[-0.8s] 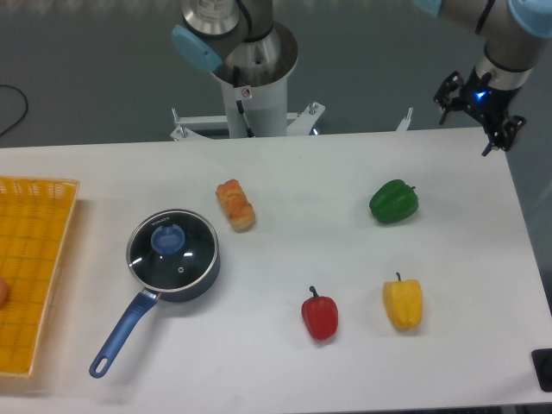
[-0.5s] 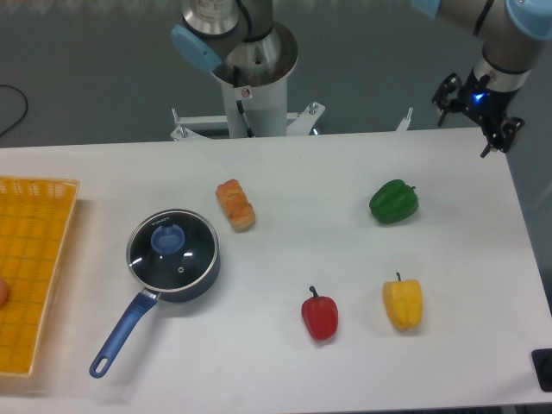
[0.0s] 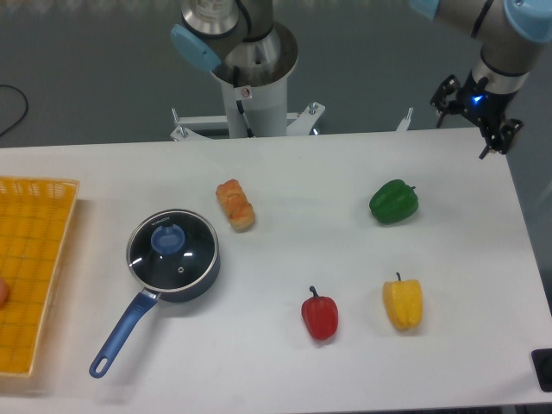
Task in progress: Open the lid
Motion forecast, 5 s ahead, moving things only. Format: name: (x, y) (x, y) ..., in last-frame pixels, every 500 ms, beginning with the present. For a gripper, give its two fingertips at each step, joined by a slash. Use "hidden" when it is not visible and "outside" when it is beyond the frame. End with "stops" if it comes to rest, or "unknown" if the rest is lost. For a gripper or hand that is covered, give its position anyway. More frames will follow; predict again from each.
gripper: (481, 154)/(442, 126) (478, 158)/(439, 129) (477, 159)/(437, 130) (458, 173)/(420, 142) (429, 201)/(388, 171) (381, 210)/(337, 183) (304, 223)/(264, 195) (222, 243)/(194, 208) (189, 251)/(167, 214) (183, 257)/(163, 220) (180, 261)/(160, 225)

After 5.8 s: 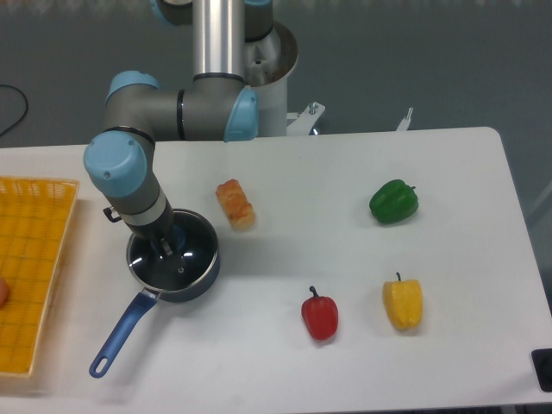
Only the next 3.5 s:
glass pot lid with blue knob: (172, 249) (172, 249) (173, 250) (173, 251) (181, 249) (202, 239) (229, 230) (268, 224)
gripper: (177, 262)/(160, 228) (177, 260)/(162, 231) (176, 259)/(163, 234) (176, 258)/(164, 235) (183, 255)/(171, 232) (203, 241)/(189, 219) (234, 237)/(219, 215) (273, 230)/(257, 208)

